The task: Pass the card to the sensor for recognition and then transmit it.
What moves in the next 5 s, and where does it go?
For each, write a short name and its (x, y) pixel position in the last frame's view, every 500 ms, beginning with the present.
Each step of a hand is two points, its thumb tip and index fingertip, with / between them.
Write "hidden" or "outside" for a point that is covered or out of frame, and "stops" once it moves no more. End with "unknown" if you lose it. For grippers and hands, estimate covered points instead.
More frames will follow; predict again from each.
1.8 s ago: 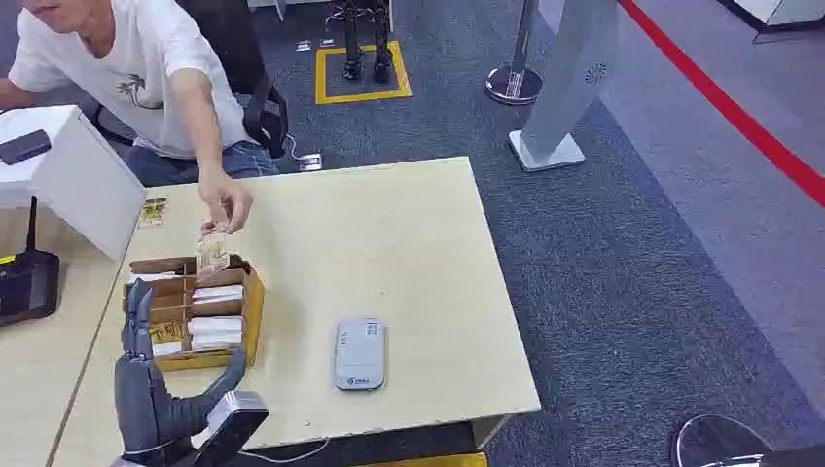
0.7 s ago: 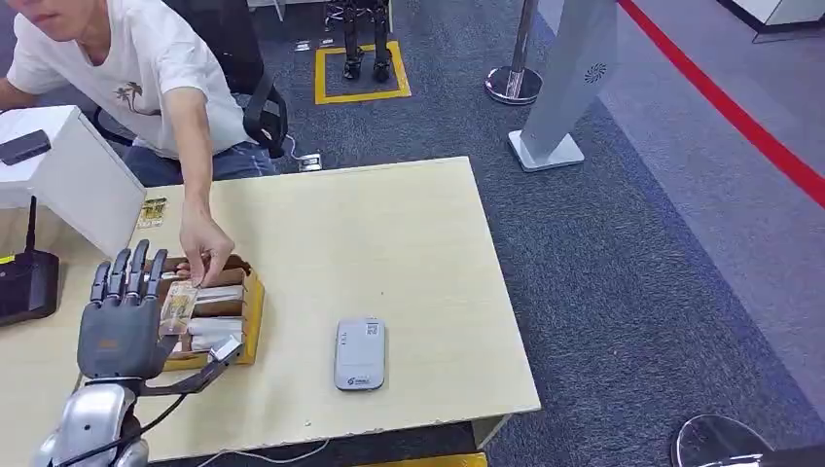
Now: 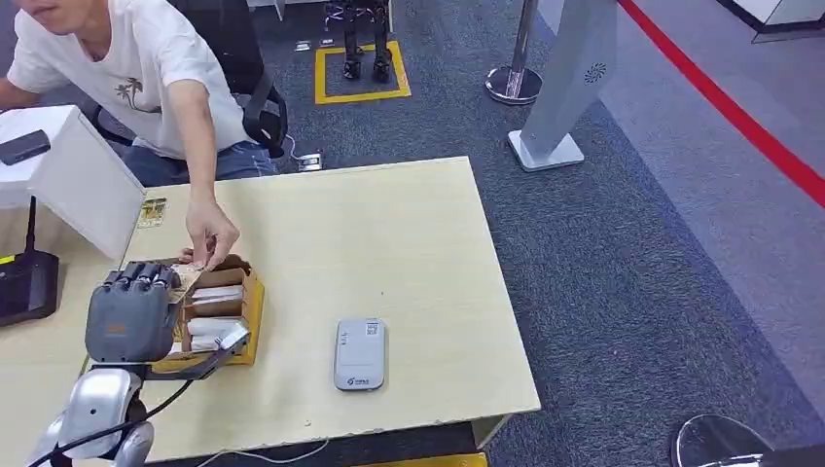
pale printed card: (182, 280) (187, 281) (200, 277) (295, 288) (318, 330) (322, 356) (275, 330) (287, 313) (300, 295) (322, 303) (343, 317)
robot hand: (173, 292)/(174, 275) (181, 289)/(179, 274) (195, 283)/(192, 271) (291, 294)/(291, 281) (317, 335)/(318, 322) (324, 359)/(325, 346) (281, 332)/(280, 320) (293, 315)/(292, 303) (305, 298)/(304, 286) (324, 306)/(322, 295) (346, 320)/(344, 308)
human hand: (198, 266)/(209, 268) (170, 226)/(171, 238) (148, 197)/(143, 219) stops

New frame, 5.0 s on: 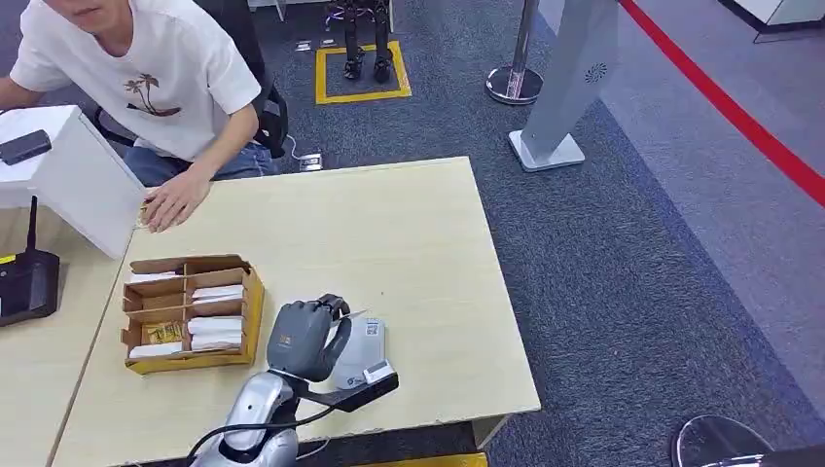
pale printed card: (343, 317) (340, 334) (325, 338) (292, 321) (259, 304) (151, 276) (46, 257) (39, 250) (83, 237) (132, 219) (150, 212)
robot hand: (346, 320)/(344, 308) (341, 338)/(339, 326) (326, 341)/(324, 330) (297, 324)/(294, 313) (267, 306)/(264, 296) (162, 277)/(156, 266) (51, 262)/(43, 250) (37, 259)/(28, 246) (88, 261)/(74, 228) (152, 267)/(128, 201) (208, 296)/(178, 213)
human hand: (146, 197)/(142, 222) (146, 197)/(143, 222) (146, 197)/(143, 222) (145, 196)/(142, 221) (145, 195)/(141, 220) (133, 201)/(142, 223) (62, 224)/(70, 244) (45, 237)/(50, 247) (87, 225)/(93, 232) (129, 205)/(134, 215) (147, 200)/(152, 211)

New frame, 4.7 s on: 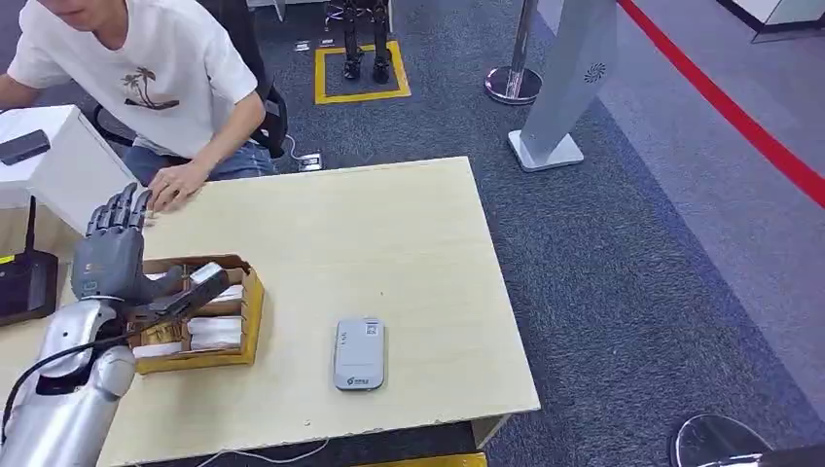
gold printed card: (162, 334) (162, 334) (162, 334) hidden hidden hidden hidden (210, 323) (211, 326) (211, 330) (218, 351)
robot hand: (178, 270)/(149, 191) (228, 313)/(198, 227) (279, 356)/(246, 264) (262, 372)/(239, 282) (228, 380)/(218, 295) (212, 372)/(209, 290) (207, 354)/(206, 272) (203, 336)/(204, 254) (220, 333)/(205, 250) (242, 333)/(206, 250) (251, 338)/(210, 256)
human hand: (146, 197)/(151, 209) (148, 201)/(153, 213) (150, 204)/(154, 217) (150, 202)/(152, 219) (150, 199)/(148, 220) (149, 197)/(149, 219) (149, 195)/(151, 216) (149, 194)/(154, 213) (168, 245)/(180, 260) (191, 310)/(212, 318) (202, 343)/(224, 347)

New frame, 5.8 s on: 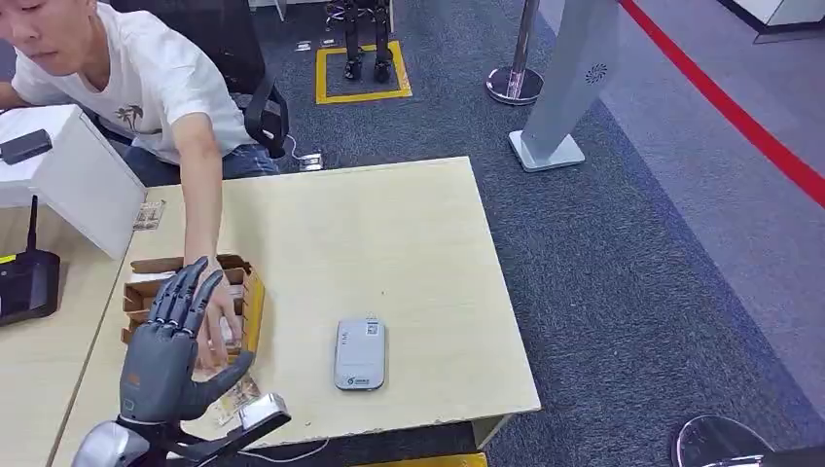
robot hand: (249, 353)/(220, 272) (241, 360)/(219, 281) (231, 356)/(219, 275) (231, 355)/(218, 275) (231, 355)/(220, 275) (231, 354)/(220, 273) (230, 355)/(219, 272) (229, 355)/(218, 273) (228, 355)/(216, 273) (221, 363)/(208, 281) (208, 384)/(191, 301)
human hand: (206, 364)/(223, 362) (214, 423)/(233, 427) (210, 440)/(231, 452) (190, 366)/(202, 376) (192, 328)/(204, 335) (192, 341)/(206, 343) (193, 354)/(209, 360) (176, 304)/(186, 316) (155, 240)/(155, 257) (142, 201)/(137, 222) (142, 201)/(137, 224)

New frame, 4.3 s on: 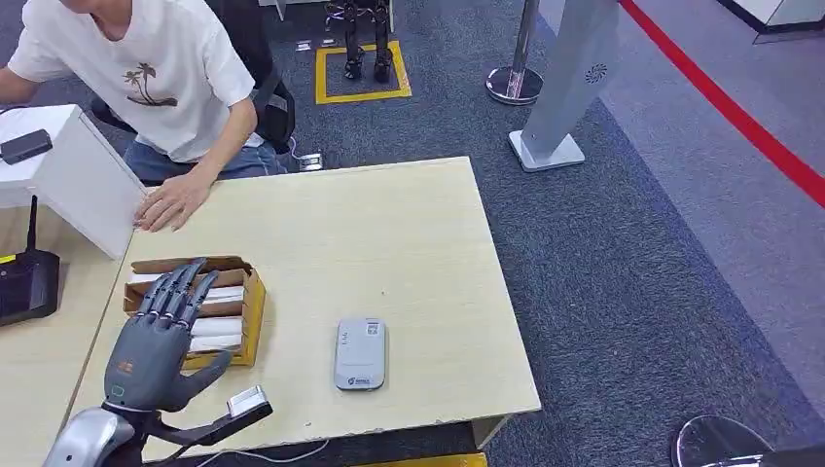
gold printed card: hidden hidden (168, 330) (168, 330) (168, 330) (168, 330) (168, 330) (168, 330) (175, 338) (185, 348) (195, 358)
robot hand: (227, 355)/(215, 273) (213, 375)/(198, 293) (200, 396)/(181, 313) (197, 401)/(181, 319) (192, 389)/(178, 310) (190, 378)/(178, 299) (197, 377)/(185, 295) (203, 382)/(197, 299) (200, 378)/(198, 314) (196, 372)/(196, 332) (192, 366)/(194, 349)

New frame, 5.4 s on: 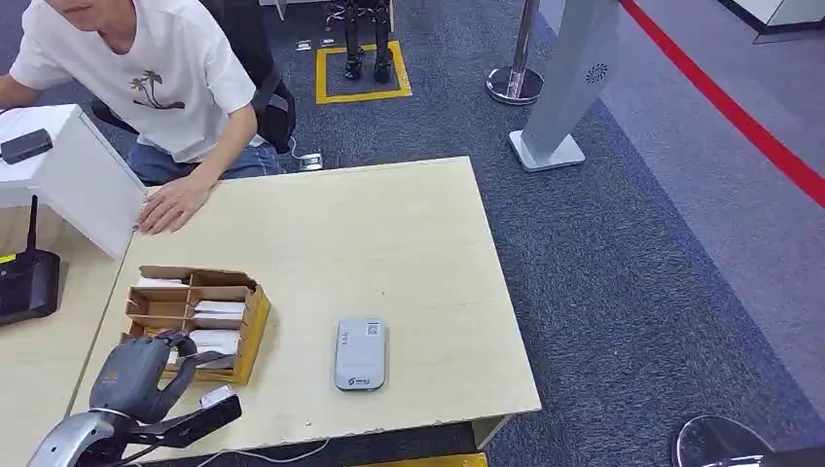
gold printed card: (200, 357) (192, 335) (161, 304) (102, 259) (94, 231) (135, 215) (151, 204) (146, 211) stops
robot hand: (191, 361)/(192, 350) (183, 341)/(181, 329) (152, 311)/(147, 299) (91, 265)/(85, 254) (85, 239)/(79, 226) (97, 242)/(58, 189) (100, 250)/(52, 177) (111, 272)/(61, 195) (209, 336)/(127, 283) (222, 356)/(138, 301) (226, 359)/(139, 304)
human hand: (144, 199)/(137, 224) (143, 199)/(137, 223) (140, 192)/(139, 215) (141, 205)/(145, 221) (118, 215)/(113, 229) (135, 208)/(136, 219) (157, 196)/(156, 211) (163, 215)/(171, 229) (223, 268)/(267, 281) (220, 264)/(263, 290) (224, 264)/(263, 290)

